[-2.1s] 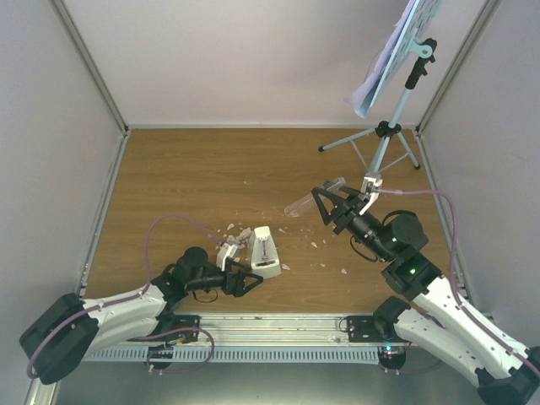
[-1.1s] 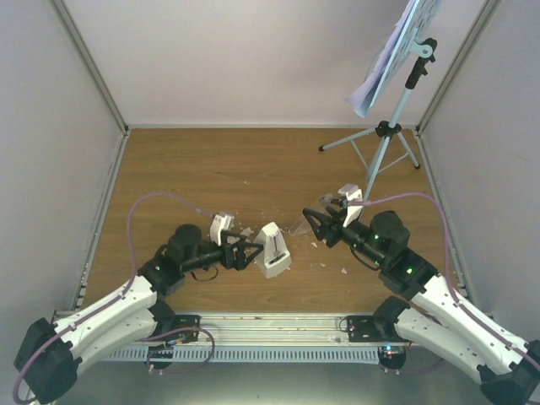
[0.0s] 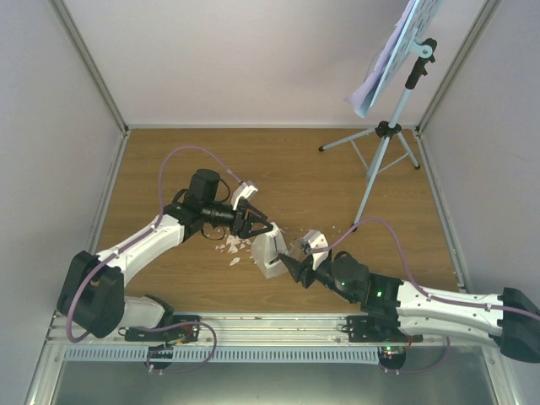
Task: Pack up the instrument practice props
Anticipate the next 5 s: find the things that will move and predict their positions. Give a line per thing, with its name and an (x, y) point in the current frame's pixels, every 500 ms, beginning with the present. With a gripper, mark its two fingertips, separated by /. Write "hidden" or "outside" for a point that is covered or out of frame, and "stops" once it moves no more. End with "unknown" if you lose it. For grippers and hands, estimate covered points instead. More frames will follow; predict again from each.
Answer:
clear plastic metronome cover: (299, 246) (293, 246) (284, 245) (283, 244) (282, 244) (281, 244) (279, 244) (278, 245) (276, 245) stops
robot's right gripper: (280, 254)/(295, 241) (278, 255)/(292, 241) (271, 250)/(285, 235) (270, 247)/(283, 231) (268, 248)/(281, 232) (268, 251)/(282, 236) (270, 250)/(284, 235) (267, 249)/(281, 234) (264, 248)/(278, 234) (263, 249)/(277, 234) (262, 261)/(281, 237)

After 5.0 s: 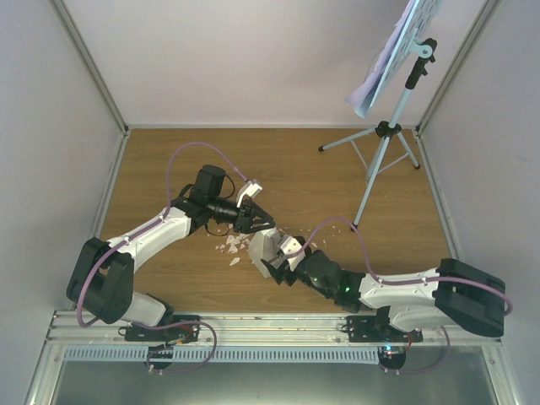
white metronome: (267, 252) (268, 252) (268, 251) (268, 251) (268, 251) (269, 249) (274, 239) (279, 229) (283, 221) stops
clear plastic metronome cover: (272, 246) (272, 245) (272, 244) (272, 244) (272, 244) (273, 242) (279, 232) (284, 223) (289, 215) stops
robot's left gripper: (272, 220)/(274, 226) (269, 216)/(274, 225) (265, 206)/(279, 231) (263, 214)/(282, 239) (268, 223)/(278, 238) (269, 223)/(278, 237) (274, 215)/(286, 226) (277, 205)/(290, 215) (278, 196)/(293, 205) (279, 189)/(305, 203) (259, 202)/(283, 219)
robot's right gripper: (262, 260)/(281, 237) (270, 259)/(293, 235) (300, 235)/(327, 221) (316, 222)/(344, 214) (319, 222)/(348, 215) (321, 222)/(350, 215) (323, 221)/(352, 215) (324, 227)/(352, 222) (323, 228)/(350, 223) (319, 230)/(347, 225) (302, 212)/(328, 200)

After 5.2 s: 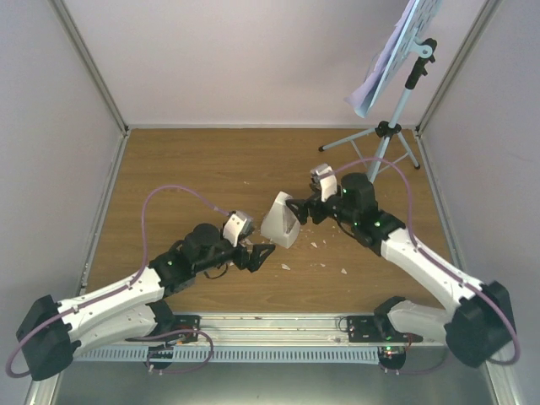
robot's left gripper: (253, 228)/(274, 245) (248, 239)/(267, 255) (247, 238)/(267, 253) (250, 237)/(271, 254) (253, 234)/(274, 252) (258, 227)/(279, 245) (259, 225)/(279, 241) (261, 227)/(277, 239) (264, 229)/(276, 238) (252, 219)/(274, 236) (220, 176)/(245, 186)
robot's right gripper: (287, 202)/(310, 186) (276, 210)/(289, 193) (275, 207)/(286, 195) (272, 203)/(287, 195) stops

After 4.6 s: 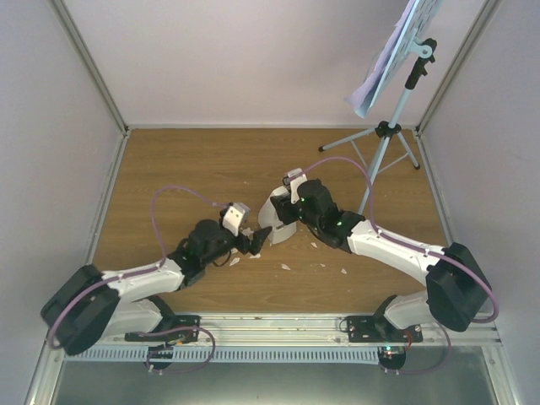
white metronome: (278, 217) (272, 214) (254, 204) (241, 192) (232, 181) stops
clear plastic metronome cover: (282, 208) (275, 205) (257, 196) (241, 184) (232, 174) stops
robot's left gripper: (247, 210)/(271, 227) (199, 160)/(225, 167) (150, 162)/(181, 162) (146, 166)/(178, 165) (145, 167)/(178, 166) (145, 169)/(177, 168) stops
robot's right gripper: (272, 199)/(287, 192) (269, 201)/(284, 194) (241, 186)/(256, 178) (229, 173)/(244, 167) (218, 162)/(236, 158) (213, 156)/(244, 145) (316, 178)/(345, 176) (385, 138)/(407, 144) (390, 110)/(413, 109) (397, 95)/(403, 93) (394, 101)/(400, 100)

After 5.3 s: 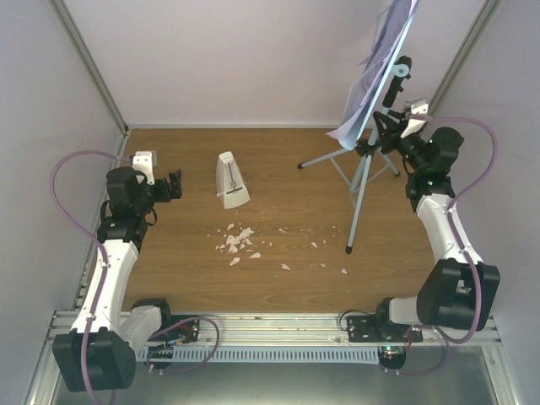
light blue music stand with sheet music: (370, 111) (341, 118) (340, 116) (340, 116) (340, 116) (340, 116) (342, 115) (350, 110) (349, 113) (348, 109) (346, 102)
robot's left gripper: (147, 172)/(180, 172) (153, 172)/(185, 173) (157, 173)/(189, 175) (157, 171)/(190, 174) (159, 171)/(192, 175) (159, 171)/(192, 175) (160, 171)/(193, 175) (164, 172)/(196, 177) (165, 172)/(197, 178) stops
robot's right gripper: (375, 112)/(381, 110) (325, 134)/(329, 129) (323, 136)/(329, 127) (323, 152)/(342, 135) (331, 137)/(351, 134) (321, 131)/(334, 130) (322, 131)/(329, 128) (314, 140)/(318, 136) (307, 153)/(309, 147) (307, 150)/(309, 144) (308, 147)/(311, 139)

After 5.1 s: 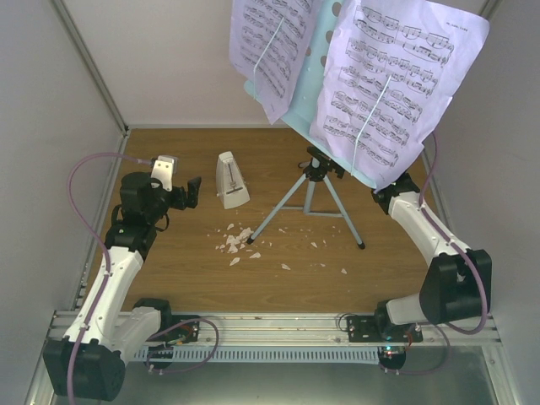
light blue music stand with sheet music: (346, 101) (346, 101) (346, 101) (345, 101) (344, 101) (343, 100) (339, 98) (336, 99) stops
robot's left gripper: (168, 172)/(200, 179) (169, 172)/(201, 179) (168, 173)/(201, 180) (168, 173)/(200, 180) (168, 173)/(200, 180) (168, 175)/(200, 181) (167, 175)/(199, 182) (166, 174)/(199, 181) (164, 172)/(197, 179) (167, 169)/(200, 175) (180, 141)/(208, 154)
robot's right gripper: (309, 149)/(313, 138) (316, 158)/(330, 139) (326, 163)/(346, 154) (311, 154)/(330, 146) (312, 136)/(318, 133) (306, 135)/(312, 131) (310, 142)/(313, 137) (305, 146)/(315, 130) (338, 153)/(363, 147) (451, 128)/(485, 149) (448, 122)/(496, 116)

